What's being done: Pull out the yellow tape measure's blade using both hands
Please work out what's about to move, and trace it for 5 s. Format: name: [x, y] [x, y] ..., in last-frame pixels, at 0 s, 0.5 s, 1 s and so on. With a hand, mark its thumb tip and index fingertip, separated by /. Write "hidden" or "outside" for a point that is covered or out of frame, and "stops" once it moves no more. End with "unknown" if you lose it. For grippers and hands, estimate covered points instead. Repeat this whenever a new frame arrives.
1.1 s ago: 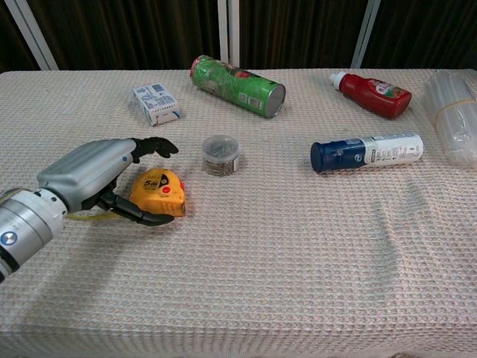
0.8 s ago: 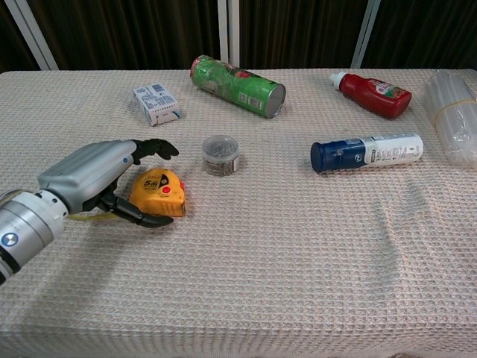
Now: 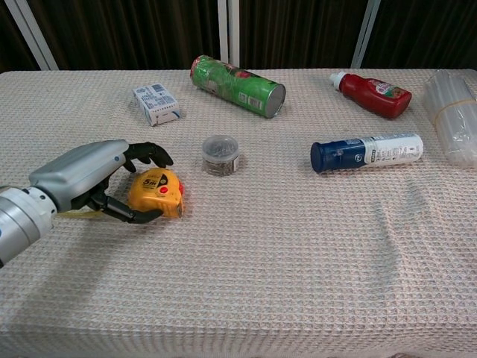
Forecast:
yellow tape measure: [156, 193] [153, 194] [153, 173] [185, 111] [225, 101] [244, 93] [252, 94] [254, 95] [249, 97] [249, 95] [252, 89]
left robot hand: [162, 212]/[172, 163] [156, 215]/[173, 171] [157, 195]/[170, 148] [195, 130]/[189, 85] [236, 112]/[220, 76] [256, 101]/[236, 72] [265, 102]/[244, 73] [267, 103]/[246, 74] [263, 104]/[241, 75] [262, 101]/[239, 73] [264, 98]/[241, 69]
right robot hand: outside outside outside outside [346, 81]/[360, 4] [291, 87]/[296, 21] [275, 86]/[280, 23] [268, 85]/[273, 23] [271, 84]/[275, 29] [271, 78]/[277, 35] [278, 56]/[277, 46]

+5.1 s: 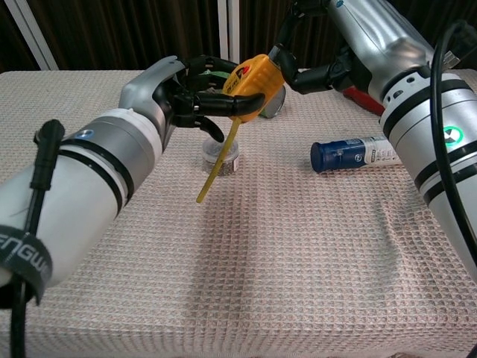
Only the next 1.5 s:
yellow tape measure: [253, 88] [244, 88] [219, 91] [148, 88]
left robot hand: [265, 97]/[241, 68] [254, 97]/[233, 68] [226, 102]/[212, 68] [153, 101]/[151, 63]
right robot hand: [279, 52]/[277, 48] [295, 35]/[291, 32] [338, 0]/[332, 0] outside

